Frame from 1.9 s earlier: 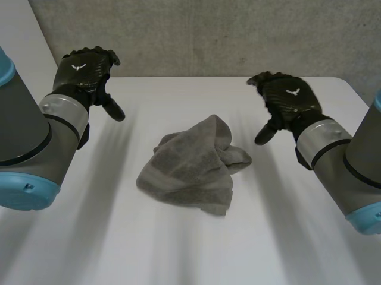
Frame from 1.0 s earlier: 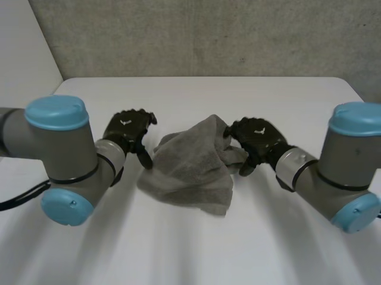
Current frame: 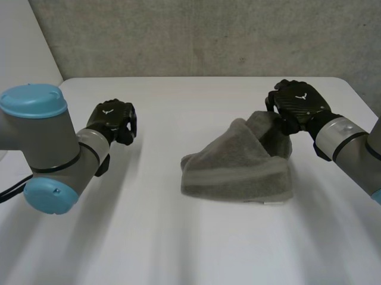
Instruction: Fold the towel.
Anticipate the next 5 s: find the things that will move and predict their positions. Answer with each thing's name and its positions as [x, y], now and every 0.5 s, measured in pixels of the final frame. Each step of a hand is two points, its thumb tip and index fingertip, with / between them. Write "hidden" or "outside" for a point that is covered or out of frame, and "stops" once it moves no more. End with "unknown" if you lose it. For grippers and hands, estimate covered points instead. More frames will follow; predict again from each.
gray towel: [241, 163] [229, 167] [196, 187] [176, 199] [176, 199] [184, 194] [208, 167] [205, 165] [201, 168] stops
left hand: [128, 141]/[133, 135] [125, 131]/[126, 86] [118, 126]/[118, 80] [124, 153]/[127, 106] [155, 203]/[163, 155] [174, 200]/[180, 163] [148, 154]/[152, 141] [131, 151]/[145, 110] [147, 176]/[164, 125] [162, 222]/[179, 176] [168, 243]/[185, 199]
right hand: [280, 127]/[270, 110] [210, 126]/[198, 110] [251, 154]/[232, 118] [271, 171]/[246, 124] [261, 172]/[239, 136] [266, 166]/[252, 146] [296, 137]/[283, 120] [299, 139]/[278, 111] [310, 176]/[276, 129] [289, 197]/[268, 161] [279, 201]/[263, 175]

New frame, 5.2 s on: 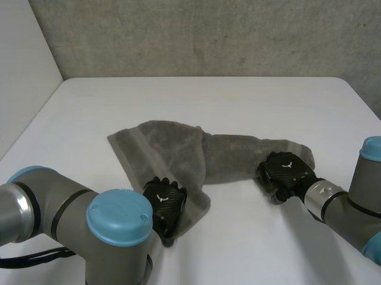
gray towel: [201, 168] [201, 168] [201, 167] [200, 166] [200, 164] [200, 164] [200, 166] [200, 166] [204, 164] [209, 161] [213, 157]
left hand: [168, 244]/[185, 201] [167, 239]/[183, 197] [167, 239]/[183, 197] [171, 244]/[186, 204] [172, 235]/[184, 209] [169, 217]/[180, 194] [165, 215]/[177, 186] [169, 243]/[184, 210] [155, 221]/[168, 192] [136, 186]/[147, 164] [118, 151]/[125, 135]
right hand: [278, 199]/[261, 176] [278, 196]/[261, 176] [280, 186]/[267, 171] [289, 170]/[277, 155] [289, 172]/[277, 156] [290, 171]/[278, 155] [291, 171]/[278, 156] [290, 173]/[277, 159] [300, 163]/[288, 151] [312, 150]/[302, 140] [324, 137]/[316, 129]

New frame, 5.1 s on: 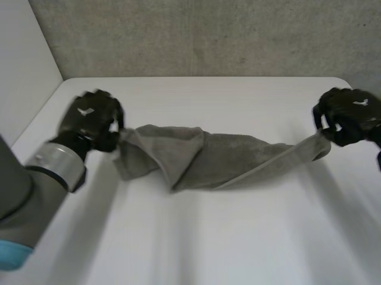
gray towel: [214, 157] [211, 161] [209, 123] [206, 123] [205, 129] [205, 129] [205, 129] [196, 126] [220, 122] [224, 125] [222, 128]
left hand: [114, 144]/[121, 129] [96, 154]/[101, 143] [86, 63]/[90, 52] [91, 73]/[94, 48] [99, 103]/[103, 70] [107, 126]/[113, 89] [115, 148]/[123, 109] [117, 155]/[125, 115] [133, 155]/[142, 115] [129, 144]/[137, 114] [120, 131]/[126, 113]
right hand: [326, 134]/[318, 127] [338, 143]/[330, 136] outside [303, 96]/[291, 55] [298, 112]/[286, 75] [290, 137]/[279, 107] [283, 163]/[271, 140] [278, 133]/[267, 119] [284, 97]/[275, 83] [294, 98]/[285, 85] [304, 109]/[295, 96]

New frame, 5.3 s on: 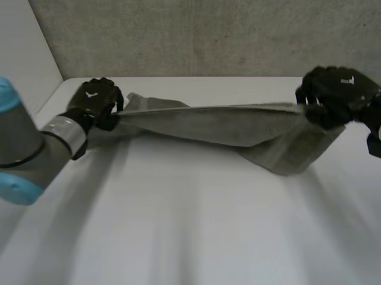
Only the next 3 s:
gray towel: [220, 131] [214, 143] [208, 156] [202, 168] [201, 159] [200, 132] [201, 95]
left hand: [114, 123]/[120, 112] [108, 146]/[116, 134] [102, 169]/[112, 156] [96, 192]/[108, 179] [69, 165]/[76, 151] [59, 101]/[65, 88] [63, 66]/[69, 50]
right hand: [310, 115]/[301, 103] [314, 132]/[306, 121] [319, 149]/[311, 138] [323, 166]/[316, 155] [333, 146]/[326, 135] [331, 107]/[325, 94] [341, 61]/[331, 40]

